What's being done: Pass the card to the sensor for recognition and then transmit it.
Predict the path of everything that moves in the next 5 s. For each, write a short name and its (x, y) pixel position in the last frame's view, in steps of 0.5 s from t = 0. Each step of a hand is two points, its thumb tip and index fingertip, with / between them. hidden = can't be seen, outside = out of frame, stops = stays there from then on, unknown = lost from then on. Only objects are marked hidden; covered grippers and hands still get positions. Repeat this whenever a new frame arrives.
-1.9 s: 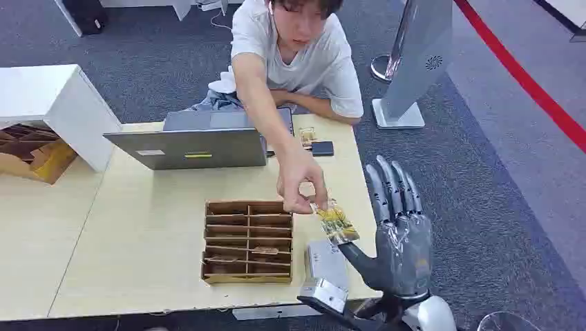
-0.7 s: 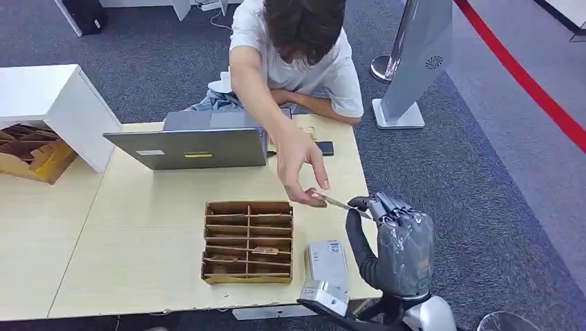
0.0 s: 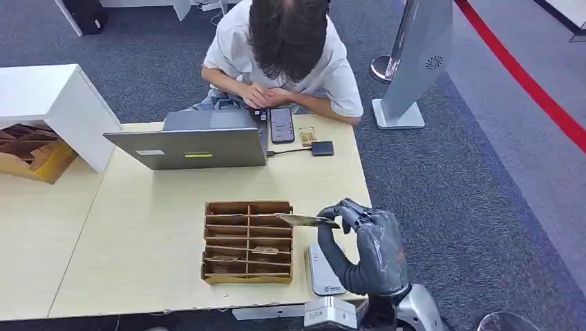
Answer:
yellow-green picture card: (307, 220) (285, 240) (269, 255) (270, 260) (275, 261) (283, 262) (299, 262) (305, 264) stops
grey robot hand: (323, 226)/(321, 215) (301, 241)/(300, 229) (285, 254)/(284, 239) (285, 258)/(283, 244) (290, 259)/(289, 244) (297, 260)/(296, 245) (310, 261)/(310, 247) (315, 262)/(313, 249) (314, 261)/(313, 248) (316, 258)/(316, 245) (317, 257)/(318, 244)
human hand on the left: (268, 97)/(266, 105) (273, 101)/(271, 111) (279, 103)/(277, 115) (282, 101)/(283, 112) (278, 101)/(280, 110) (276, 101)/(279, 109) (281, 101)/(285, 112) (278, 102)/(282, 111) (275, 103)/(275, 114) (280, 103)/(283, 115) (274, 102)/(271, 120)

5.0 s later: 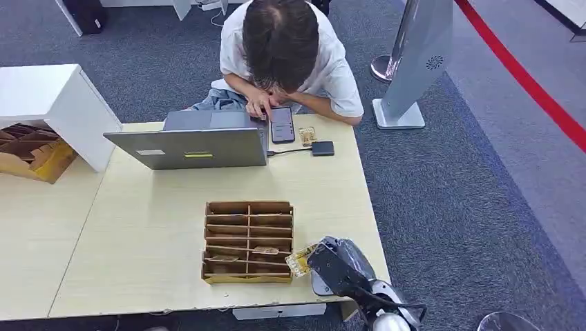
yellow-green picture card: (306, 260) (312, 255) (318, 253) (322, 254) (326, 254) (329, 255) (330, 256) (329, 255) (329, 255) (329, 253) (334, 239)
grey robot hand: (317, 257)/(318, 244) (324, 252)/(323, 240) (330, 251)/(330, 240) (333, 251)/(335, 240) (337, 251)/(339, 240) (340, 252)/(342, 240) (341, 253)/(343, 240) (341, 252)/(343, 240) (341, 251)/(343, 240) (341, 250)/(343, 238) (344, 236)/(345, 226)
human hand on the left: (274, 102)/(271, 120) (277, 104)/(274, 120) (279, 104)/(277, 120) (277, 103)/(273, 116) (276, 101)/(274, 113) (269, 95)/(266, 103) (268, 98)/(264, 107) (264, 101)/(260, 110) (261, 102)/(257, 112) stops

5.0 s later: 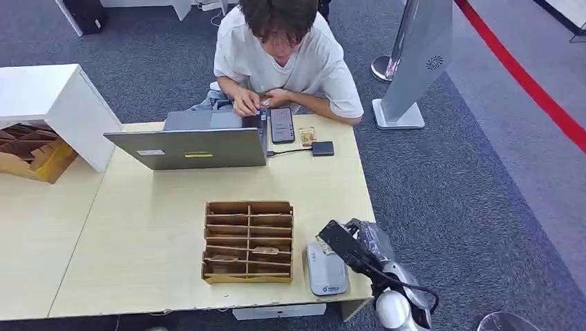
yellow-green picture card: (334, 239) (333, 221) (330, 208) (327, 200) (329, 186) (325, 178) (283, 147) (245, 83) (255, 92) (262, 97) (262, 94)
grey robot hand: (344, 236)/(345, 226) (344, 220)/(346, 210) (343, 209)/(346, 198) (341, 201)/(343, 190) (337, 189)/(340, 176) (337, 189)/(346, 165) (321, 202)/(359, 136) (318, 212)/(366, 137) (317, 232)/(358, 154) (302, 251)/(337, 171) (287, 260)/(311, 184)
human hand on the left: (259, 103)/(255, 113) (274, 97)/(271, 107) (293, 126)/(296, 135) (311, 176)/(317, 185) (318, 204)/(306, 191) (314, 191)/(306, 182) (277, 155)/(276, 144) (251, 80)/(238, 90) (265, 85)/(250, 98) (273, 89)/(259, 103) (269, 83)/(258, 102)

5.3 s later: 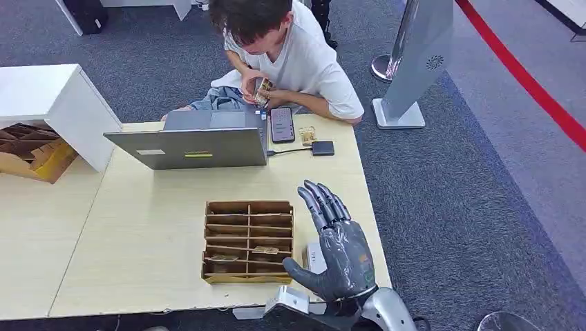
grey robot hand: (286, 262)/(299, 189) (281, 273)/(286, 205) (277, 284)/(273, 220) (275, 288)/(268, 228) (275, 287)/(267, 231) (276, 286)/(267, 234) (273, 282)/(263, 236) (268, 272)/(257, 232) (267, 268)/(256, 236) (266, 266)/(257, 242) (266, 267)/(257, 243)
human hand on the left: (265, 78)/(255, 100) (267, 78)/(256, 100) (269, 79)/(257, 100) (271, 81)/(258, 101) (272, 84)/(258, 102) (273, 86)/(259, 103) (270, 75)/(256, 95) (273, 85)/(258, 102) (274, 88)/(258, 104) (273, 85)/(258, 102) (272, 83)/(258, 101)

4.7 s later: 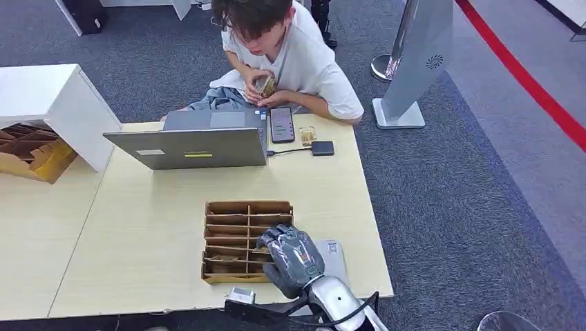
small yellow card: (266, 251) (266, 251) (266, 251) (266, 251) (263, 251) (247, 256) (219, 266) (217, 302) hidden hidden hidden
grey robot hand: (266, 266)/(257, 243) (266, 267)/(256, 243) (266, 268)/(256, 244) (267, 269)/(256, 246) (264, 268)/(254, 245) (250, 277)/(239, 252) (229, 303)/(213, 277) (224, 311)/(205, 289) (223, 312)/(202, 291) (237, 286)/(220, 256) (246, 261)/(235, 227)
human hand on the left: (272, 75)/(259, 96) (273, 88)/(257, 104) (270, 81)/(257, 101) (274, 87)/(259, 104) (273, 78)/(260, 98) (273, 85)/(257, 103) (271, 73)/(259, 95) (274, 84)/(257, 102) (248, 78)/(236, 89) (231, 121)/(233, 137) (238, 109)/(244, 120)

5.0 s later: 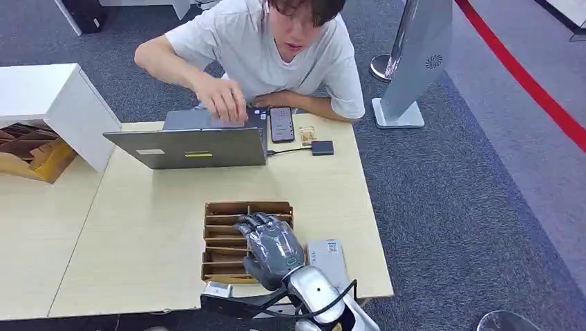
yellow-green picture card: hidden (255, 88) (230, 86) hidden hidden hidden hidden (249, 97) (251, 99) hidden hidden
grey robot hand: (246, 261)/(235, 227) (250, 254)/(239, 219) (259, 250)/(250, 211) (262, 251)/(253, 211) (265, 253)/(256, 211) (266, 254)/(256, 207) (264, 253)/(254, 202) (263, 248)/(253, 201) (261, 244)/(252, 196) (260, 242)/(251, 191) (258, 240)/(250, 187)
human hand on the left: (238, 109)/(244, 120) (253, 84)/(248, 91) (221, 74)/(219, 89) (211, 118)/(212, 134) (202, 162)/(205, 179) (214, 149)/(216, 163) (243, 90)/(239, 97) (245, 93)/(241, 98) (241, 114)/(238, 120) (231, 160)/(229, 169) (220, 207)/(220, 218)

